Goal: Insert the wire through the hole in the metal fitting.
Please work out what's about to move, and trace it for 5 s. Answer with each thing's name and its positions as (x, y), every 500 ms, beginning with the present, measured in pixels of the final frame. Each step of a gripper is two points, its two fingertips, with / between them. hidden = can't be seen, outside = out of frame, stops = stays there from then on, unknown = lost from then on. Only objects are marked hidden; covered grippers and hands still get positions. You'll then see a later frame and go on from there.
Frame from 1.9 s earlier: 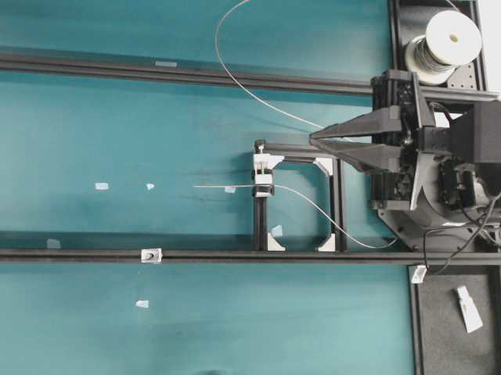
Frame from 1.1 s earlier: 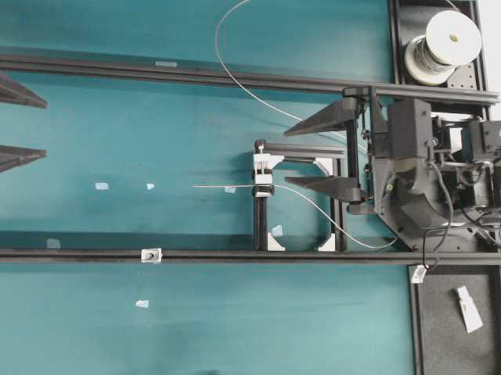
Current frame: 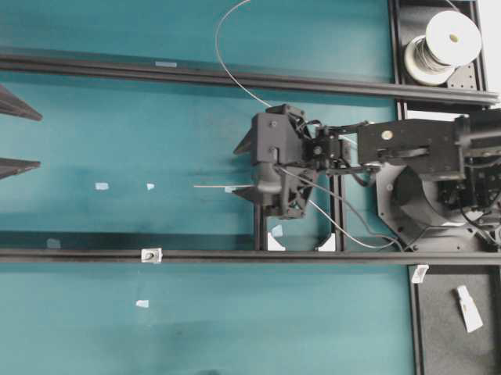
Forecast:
thin grey wire: (296, 147) (296, 147) (296, 147) (296, 147) (296, 147) (296, 146) (295, 145) (294, 148) (296, 157) (295, 161) (294, 165)
robot's left gripper: (43, 123)/(42, 170) (41, 124)/(39, 171) (40, 125)/(38, 171) (40, 125)/(38, 171) (39, 126)/(38, 171) (39, 126)/(37, 171) (35, 143)/(30, 189) (34, 165)/(25, 211) (37, 190)/(24, 236) (42, 220)/(26, 265) (76, 232)/(64, 275)
robot's right gripper: (235, 195)/(241, 151) (227, 198)/(235, 157) (224, 200)/(231, 160) (215, 200)/(222, 161) (221, 182)/(221, 182) (221, 182)/(221, 182) (220, 174)/(220, 174) (216, 179)/(216, 179) (229, 223)/(229, 223) (232, 246)/(232, 246) (219, 253)/(219, 253)

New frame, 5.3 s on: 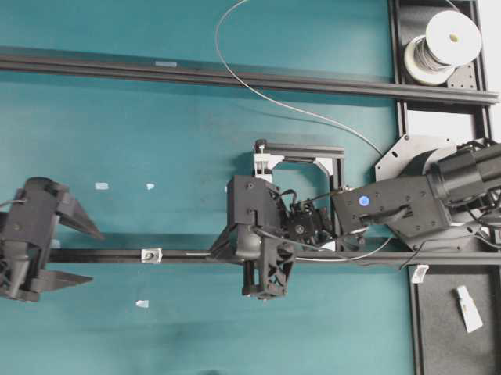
thin grey wire: (292, 166) (291, 166) (290, 167) (289, 167) (288, 166) (287, 166) (285, 166) (281, 168) (278, 170) stops
robot's left gripper: (104, 241)/(94, 283) (142, 235)/(132, 275) (164, 238)/(155, 277) (158, 241)/(149, 280) (157, 243)/(147, 282) (157, 243)/(147, 282) (157, 243)/(147, 282) (157, 243)/(147, 282) (158, 243)/(148, 282) (158, 243)/(149, 282) (153, 238)/(143, 279)
robot's right gripper: (214, 255)/(214, 255) (214, 255)/(214, 255) (211, 256)/(211, 256) (206, 258)/(206, 258) (204, 255)/(204, 255) (198, 252)/(198, 252) (193, 253)/(193, 253) (180, 256)/(180, 256) (170, 255)/(170, 255) (164, 256)/(164, 256) (164, 255)/(164, 255)

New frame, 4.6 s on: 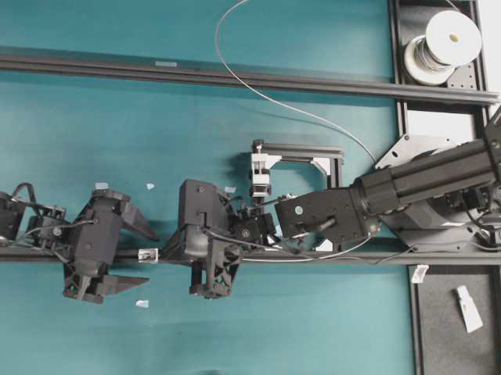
thin grey wire: (276, 170) (276, 170) (276, 170) (276, 170) (276, 170) (276, 170) (276, 170) (275, 171) (272, 172) (260, 175) (238, 177)
robot's left gripper: (158, 243)/(149, 282) (153, 238)/(143, 279) (148, 240)/(140, 275) (143, 255)/(142, 260) (147, 254)/(146, 258) (147, 253)/(147, 253) (143, 259)/(143, 259) (142, 260)/(142, 260) (141, 260)/(141, 260) (112, 254)/(112, 254) (68, 247)/(68, 247)
robot's right gripper: (164, 256)/(164, 256) (164, 256)/(164, 256) (164, 256)/(164, 256) (164, 256)/(164, 256) (164, 256)/(164, 256) (164, 255)/(164, 255) (166, 255)/(166, 255) (167, 267)/(172, 242) (169, 273)/(179, 227) (173, 272)/(183, 226) (174, 272)/(183, 226)

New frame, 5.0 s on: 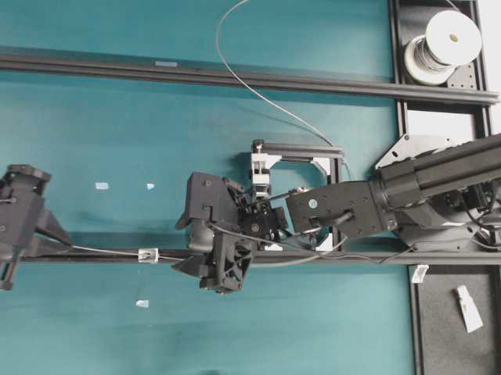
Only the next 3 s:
thin grey wire: (239, 177) (225, 178) (220, 180) (224, 179) stops
robot's left gripper: (71, 247)/(71, 247) (30, 245)/(30, 245) (28, 248)/(28, 248) (35, 234)/(23, 263) (37, 232)/(24, 262) (54, 207)/(44, 237) (59, 201)/(51, 232)
robot's right gripper: (174, 272)/(183, 226) (174, 273)/(183, 227) (174, 273)/(183, 227) (174, 273)/(183, 227) (178, 273)/(184, 225) (200, 252)/(203, 204) (197, 247)/(198, 198)

